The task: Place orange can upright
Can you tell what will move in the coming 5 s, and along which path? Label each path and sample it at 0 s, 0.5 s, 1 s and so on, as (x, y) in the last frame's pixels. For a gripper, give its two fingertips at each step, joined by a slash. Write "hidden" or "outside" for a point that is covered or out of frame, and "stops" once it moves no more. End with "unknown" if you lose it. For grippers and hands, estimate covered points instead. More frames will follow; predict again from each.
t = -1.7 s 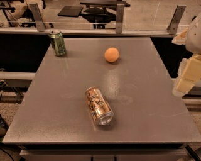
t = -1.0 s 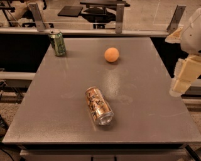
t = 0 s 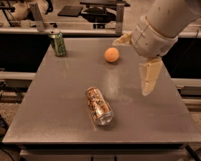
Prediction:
orange can: (99, 106) (99, 106) (99, 106) (99, 106) (99, 106) (99, 106) (99, 106) (99, 106) (99, 106) (97, 103) (92, 96)
robot gripper: (112, 44)/(145, 95) (95, 55)/(138, 97) (82, 65)/(134, 98) (74, 76)/(131, 98) (67, 88)/(127, 99) (65, 97)/(124, 98) (66, 102)/(123, 96) (67, 105)/(123, 94) (77, 107)/(116, 98) (84, 105)/(107, 99) (79, 96)/(103, 93)

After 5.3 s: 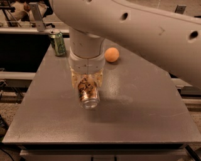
orange can: (88, 88) (87, 85) (86, 77) (87, 68) (87, 62) (85, 59) (84, 57) (84, 57) (87, 59) (87, 61) (87, 64)
robot gripper: (75, 88)/(99, 86) (75, 85)/(99, 83) (74, 78)/(97, 73) (75, 70)/(96, 63) (75, 64)/(93, 56) (74, 60)/(90, 54) (73, 58)/(87, 52) (75, 58)/(86, 51) (79, 59)/(87, 51) (80, 62)/(87, 53) (80, 65)/(87, 56)

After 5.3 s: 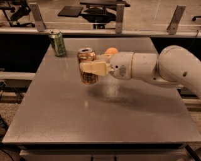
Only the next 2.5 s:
orange can: (88, 66) (88, 68) (88, 70) (86, 71) (85, 73) (84, 74)
robot gripper: (81, 67)/(87, 57) (82, 69)/(89, 60) (81, 72)/(89, 62) (79, 73)/(88, 63) (78, 75)/(87, 64) (77, 76)/(86, 65)

